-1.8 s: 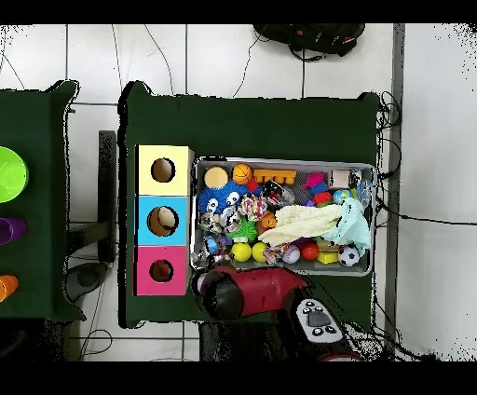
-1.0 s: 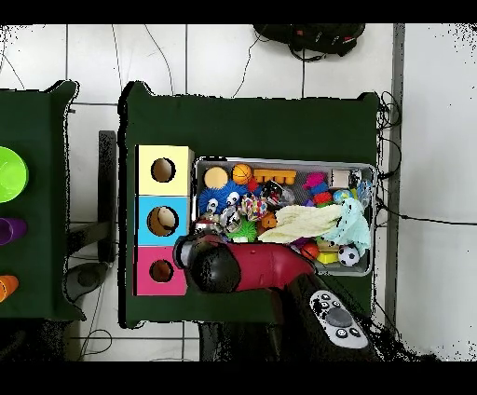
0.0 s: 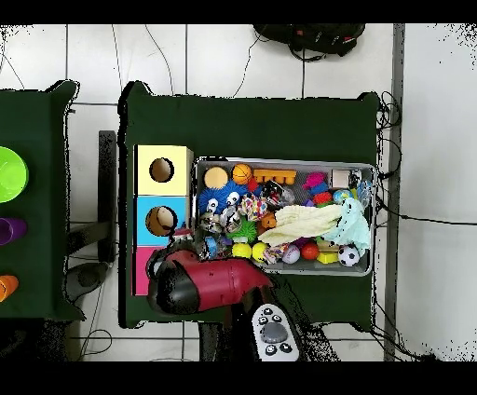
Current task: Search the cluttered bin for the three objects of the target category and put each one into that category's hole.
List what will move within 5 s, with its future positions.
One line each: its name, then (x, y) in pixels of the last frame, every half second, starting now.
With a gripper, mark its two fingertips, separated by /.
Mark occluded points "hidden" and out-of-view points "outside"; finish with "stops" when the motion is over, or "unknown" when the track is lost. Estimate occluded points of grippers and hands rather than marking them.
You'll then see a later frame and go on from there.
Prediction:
gripper: (187, 229)/(190, 243) (197, 232)/(200, 246) (221, 250)/(224, 263) (209, 262)/(214, 275) (197, 272)/(203, 285) (209, 269)/(214, 282) (225, 254)/(227, 267) (220, 250)/(222, 263) (205, 252)/(209, 265) (194, 250)/(199, 263) (199, 245)/(204, 258)

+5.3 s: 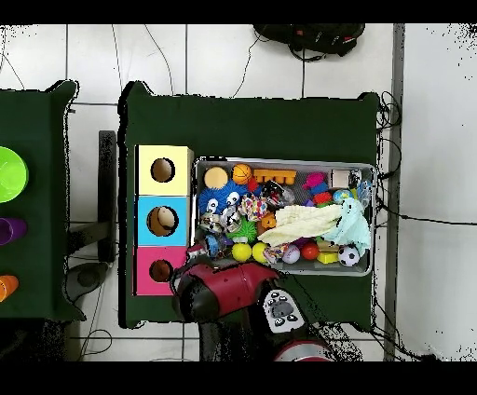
blue and white packet: (212, 244) (215, 244) (218, 244) (220, 244) hidden (274, 248) (269, 242) (264, 239) stops
gripper: (201, 245)/(205, 258) (206, 247)/(208, 255) (206, 246)/(209, 254) (225, 241)/(226, 249) (287, 243)/(287, 252) (290, 243)/(289, 252) (283, 229)/(283, 244) (278, 226)/(278, 241) (239, 229)/(245, 242) (193, 245)/(203, 254) (197, 247)/(207, 256)

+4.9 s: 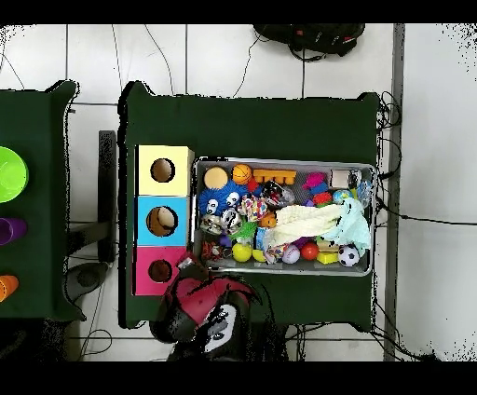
gripper: (197, 247)/(206, 256) (208, 251)/(216, 261) (236, 253)/(242, 265) (234, 254)/(241, 265) (223, 252)/(230, 263) (215, 247)/(223, 257) (212, 244)/(220, 254) (208, 242)/(217, 250) (211, 241)/(221, 250) (227, 249)/(227, 249) (229, 249)/(229, 249)

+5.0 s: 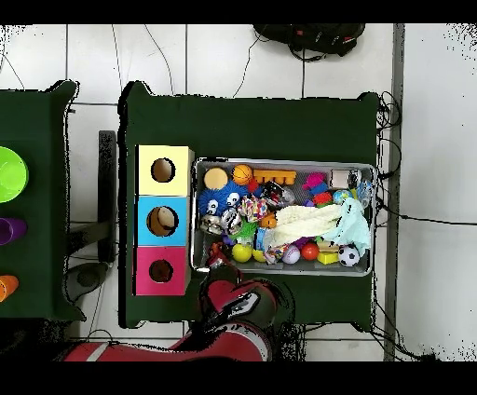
gripper: (230, 249)/(230, 249) (229, 250)/(229, 250) (229, 253)/(229, 253) (225, 263)/(225, 263) (219, 266)/(219, 266) (202, 262)/(202, 262) (201, 252)/(209, 262) (206, 249)/(213, 259) (209, 247)/(217, 257) (215, 242)/(223, 252) (221, 247)/(226, 252)

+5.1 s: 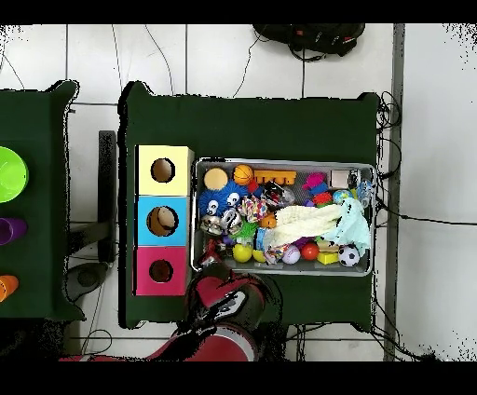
orange and black striped toy: (212, 249) (216, 248) (221, 248) (226, 249) (231, 249) (235, 246) (215, 245) stops
yellow ball: (241, 252) (242, 252) (243, 252) (246, 252) (251, 253) hidden hidden (248, 254) stops
gripper: (223, 248)/(225, 251) (228, 250)/(228, 250) (233, 250)/(233, 250) (237, 255)/(237, 255) (240, 258)/(240, 258) (248, 254)/(248, 254) (229, 251)/(229, 251) (164, 263)/(164, 263) (151, 270)/(151, 270) (156, 270)/(156, 270) (176, 268)/(176, 268)

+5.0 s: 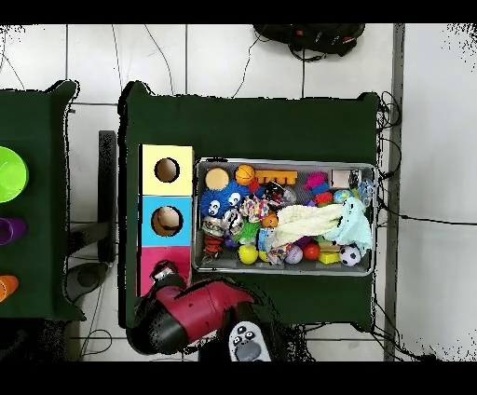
gripper: (177, 267)/(177, 267) (175, 282)/(175, 282) (172, 286)/(172, 286) (195, 277)/(195, 277) (214, 287)/(214, 287) (220, 286)/(220, 286) (226, 267)/(226, 267) (234, 251)/(234, 251) (233, 249)/(235, 253) (227, 247)/(233, 260) (227, 242)/(234, 254)

